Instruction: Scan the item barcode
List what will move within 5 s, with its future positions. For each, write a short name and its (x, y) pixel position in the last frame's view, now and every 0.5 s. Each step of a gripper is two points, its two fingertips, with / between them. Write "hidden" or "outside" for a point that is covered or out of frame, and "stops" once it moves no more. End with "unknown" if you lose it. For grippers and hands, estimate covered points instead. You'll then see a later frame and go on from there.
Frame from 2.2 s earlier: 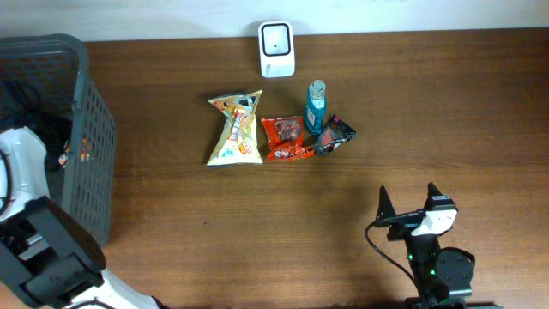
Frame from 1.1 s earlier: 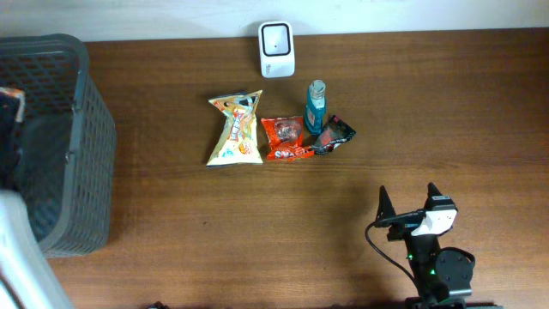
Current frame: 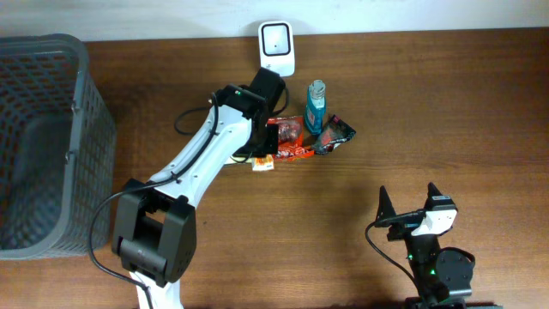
small orange packet: (262, 157) (264, 169) (265, 180) (266, 185) (266, 185) (266, 185) (266, 185) (266, 185) (266, 185) (266, 185) hidden
robot's left gripper: (257, 152)/(259, 152) (264, 168)/(283, 168) (195, 114)/(226, 108) (136, 136)/(189, 121) (145, 135)/(195, 120) (144, 127)/(194, 112) (141, 134)/(191, 119) (140, 139)/(191, 124) stops
robot's right gripper: (385, 186)/(429, 184) (385, 186)/(429, 184) (385, 186)/(429, 184) (385, 186)/(429, 184) (385, 186)/(429, 184) (385, 186)/(429, 184) (385, 186)/(429, 184) (359, 202)/(390, 179) (346, 167)/(369, 145) (287, 183)/(323, 183) (249, 182)/(279, 174)

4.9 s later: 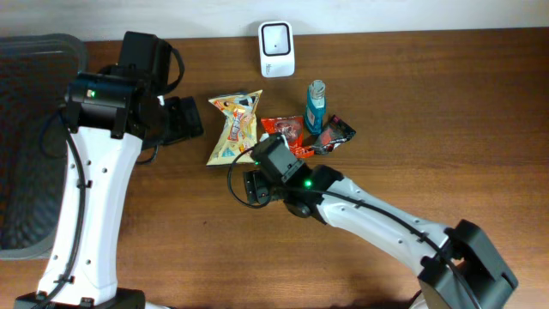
small orange packet: hidden hidden hidden hidden (256, 185) (266, 195) (273, 194) (276, 194) (274, 187) (271, 148) (270, 89)
robot's left gripper: (140, 143)/(190, 126) (139, 142)/(188, 123) (136, 145)/(185, 126) (135, 147)/(185, 128) (132, 147)/(182, 129) (132, 147)/(182, 128) (133, 146)/(182, 128) (133, 146)/(183, 127) (132, 146)/(183, 127) (136, 140)/(185, 122) (128, 136)/(172, 114)
robot's right gripper: (247, 181)/(279, 174) (249, 190)/(266, 184) (261, 186)/(266, 185) (262, 184)/(266, 183) (262, 163)/(263, 163) (282, 192)/(284, 193) (268, 180)/(304, 178) (272, 188)/(291, 188) (278, 195)/(280, 195) (263, 170)/(263, 170) (275, 94)/(275, 94)

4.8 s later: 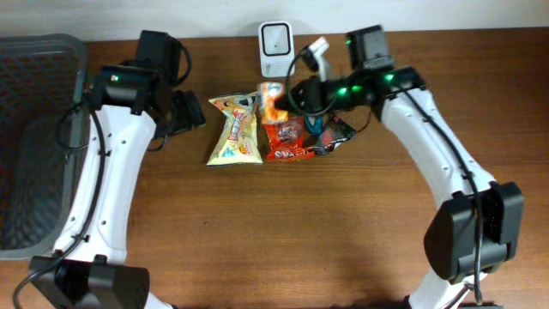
small orange packet: (272, 102) (266, 64) (264, 59) (293, 24) hidden hidden (294, 15) hidden hidden hidden hidden
robot's left gripper: (142, 137)/(188, 119) (129, 136)/(172, 114) stops
robot's right gripper: (278, 103)/(278, 103) (273, 65)/(273, 65) (272, 61)/(272, 61) (299, 28)/(299, 28) (281, 8)/(282, 8) (286, 38)/(286, 37) (298, 18)/(298, 18) outside outside outside (431, 46)/(453, 64)

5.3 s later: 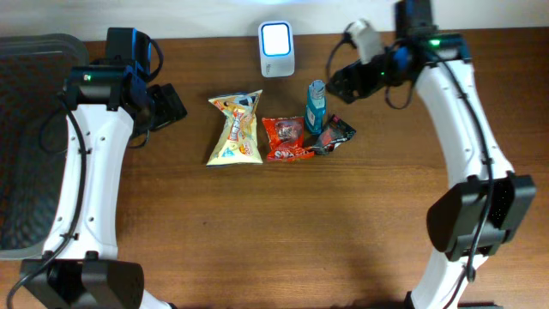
blue mouthwash bottle: (316, 108) (316, 108) (317, 104) (323, 93) stops
robot's right gripper: (329, 87)/(353, 71) (313, 95)/(326, 81) (311, 85)/(317, 79) (330, 67)/(341, 68) (317, 65)/(338, 67) (340, 74)/(382, 66) (357, 108)/(401, 102) (310, 111)/(341, 92) (301, 101)/(334, 82) (315, 90)/(347, 72) (308, 89)/(339, 69)

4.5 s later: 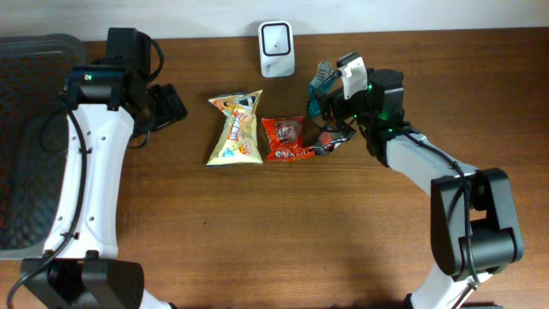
blue mouthwash bottle: (320, 91) (320, 91) (319, 90) (317, 90) (309, 86) (290, 65) (272, 44) (280, 42) (285, 28) (413, 26) (527, 112)
robot's right gripper: (315, 90)/(347, 72) (308, 89)/(339, 69) (308, 89)/(338, 69) (306, 90)/(331, 74) (303, 82)/(325, 72) (294, 37)/(313, 46) (290, 30)/(293, 51) (297, 38)/(295, 60) (310, 20)/(306, 42) outside/(438, 16) outside

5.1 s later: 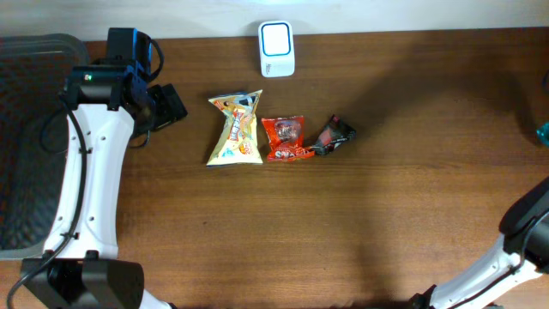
black and red snack packet: (333, 136) (333, 136) (333, 136) (333, 136) (333, 136) (332, 137) (305, 74) (282, 47) (343, 69) (424, 99) (505, 130)
robot's right gripper: outside outside outside (324, 106)/(351, 119) (325, 129)/(340, 139) (326, 135)/(331, 138) (310, 76)/(310, 76) (279, 38)/(279, 39) (277, 40)/(277, 40) (482, 80)/(483, 81) (518, 107)/(533, 120)

